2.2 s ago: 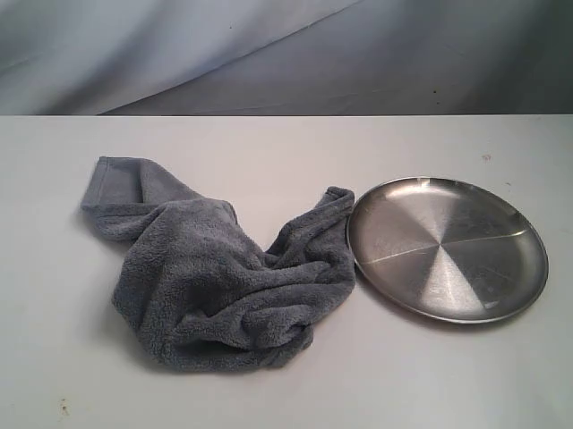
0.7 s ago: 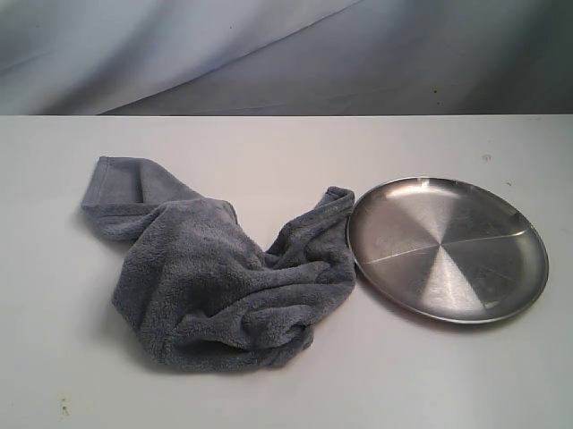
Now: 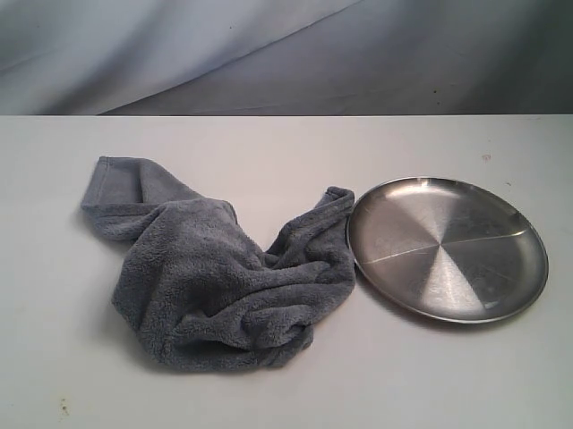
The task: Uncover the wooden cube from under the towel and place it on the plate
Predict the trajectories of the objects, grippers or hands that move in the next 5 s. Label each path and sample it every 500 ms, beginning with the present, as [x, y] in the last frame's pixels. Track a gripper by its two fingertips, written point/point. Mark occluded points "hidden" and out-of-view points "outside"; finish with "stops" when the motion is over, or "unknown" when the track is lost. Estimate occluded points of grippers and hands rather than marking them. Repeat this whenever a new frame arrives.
robot's right gripper: outside [518, 165]/[518, 165] [388, 191]/[388, 191] [328, 215]/[328, 215] [333, 245]/[333, 245] [345, 248]/[345, 248] [351, 217]/[351, 217] [278, 176]/[278, 176] [179, 204]/[179, 204] [134, 235]/[134, 235] [273, 307]/[273, 307]

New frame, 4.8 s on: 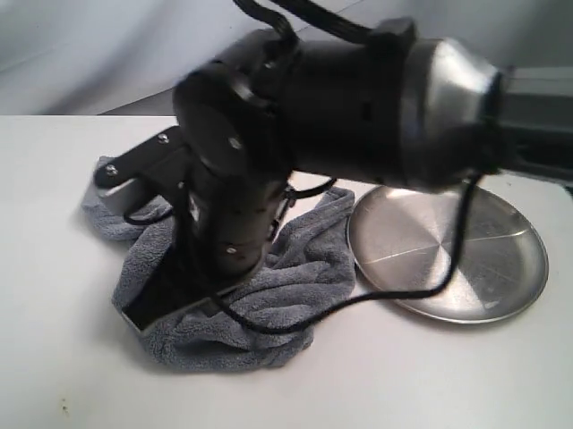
robot's right gripper: [203, 289]/[203, 289] [352, 217]/[352, 217] [259, 143]/[259, 143] [167, 253]/[167, 253] [285, 303]/[285, 303] [358, 243]/[358, 243] [354, 204]/[354, 204] [302, 189]/[302, 189] [293, 207]/[293, 207] [232, 228]/[233, 228] [202, 250]/[249, 231]

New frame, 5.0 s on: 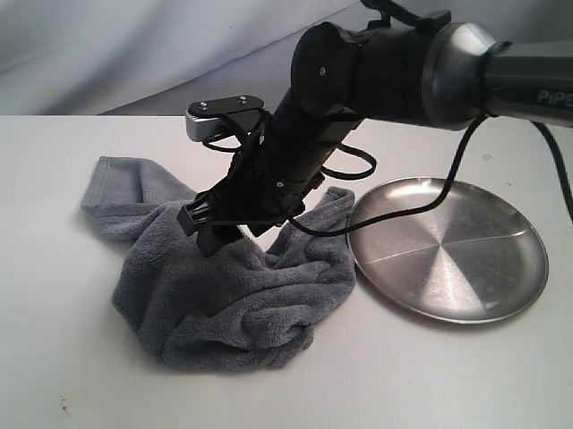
grey towel: [222, 268] [222, 268] [223, 266] [224, 263] [219, 242] [222, 209] [255, 168] [303, 141] [288, 181] [285, 189] [285, 189]
robot's right gripper: [202, 250]/[249, 231] [208, 272]/[253, 253] [228, 272]/[238, 268] [227, 248]/[232, 246] [213, 172]/[220, 171] [231, 110]/[238, 109] [296, 62]/[303, 60] [330, 46]/[337, 45] [297, 112]/[303, 112] [292, 181]/[297, 181] [277, 195]/[320, 189]

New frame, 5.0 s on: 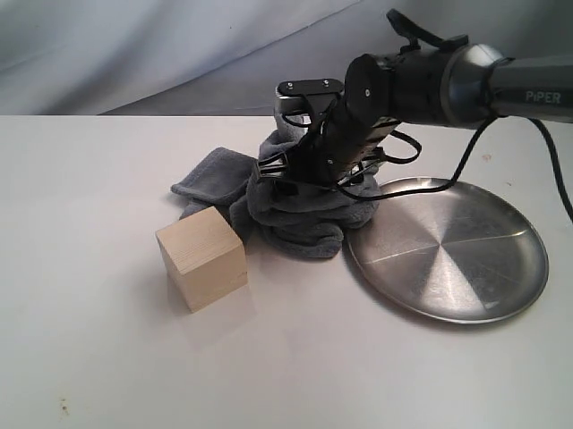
wooden cube: [202, 259] [202, 259] [202, 259] [202, 259] [202, 259] [202, 259] [202, 259] [202, 259] [203, 259] [204, 253] [211, 219]
robot's right gripper: [277, 195]/[320, 189] [278, 175]/[331, 162] [205, 210]/[264, 186] [147, 252]/[216, 210] [171, 272]/[233, 229] [170, 264]/[233, 222] [165, 263]/[228, 223] [165, 272]/[226, 233] [169, 277]/[224, 243] [172, 279]/[228, 245] [163, 226]/[226, 192]

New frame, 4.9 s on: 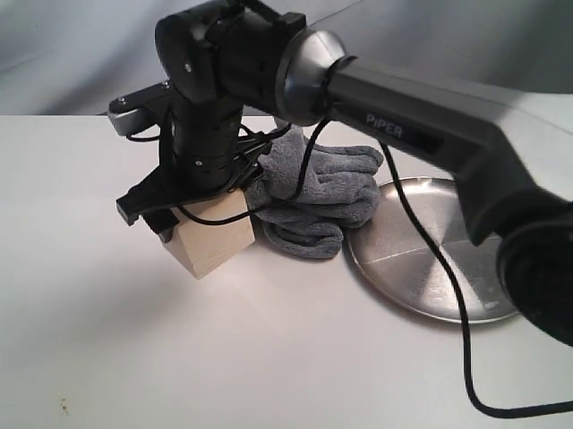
wooden cube: [204, 223] [240, 203] [308, 203] [391, 210] [442, 200] [453, 203] [457, 209] [459, 214] [459, 217] [459, 220] [456, 228]
robot's right gripper: [161, 236]/[223, 202] [187, 203]/[250, 164] [266, 214]/[327, 178] [351, 213]/[417, 191] [406, 194]/[475, 193] [408, 179]/[476, 179] [403, 205]/[466, 208] [423, 202]/[487, 208] [421, 203]/[484, 209] [423, 209]/[487, 215] [416, 206]/[493, 213]

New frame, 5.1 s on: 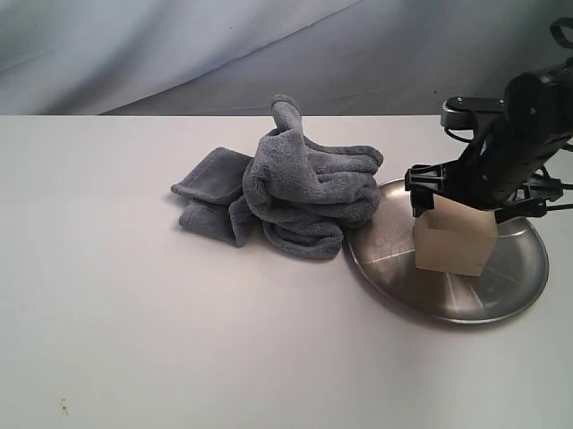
robot's right gripper: [418, 211]/[495, 217] [459, 201]/[508, 202] [509, 188]/[509, 188] [557, 197]/[557, 197] outside outside outside outside stops

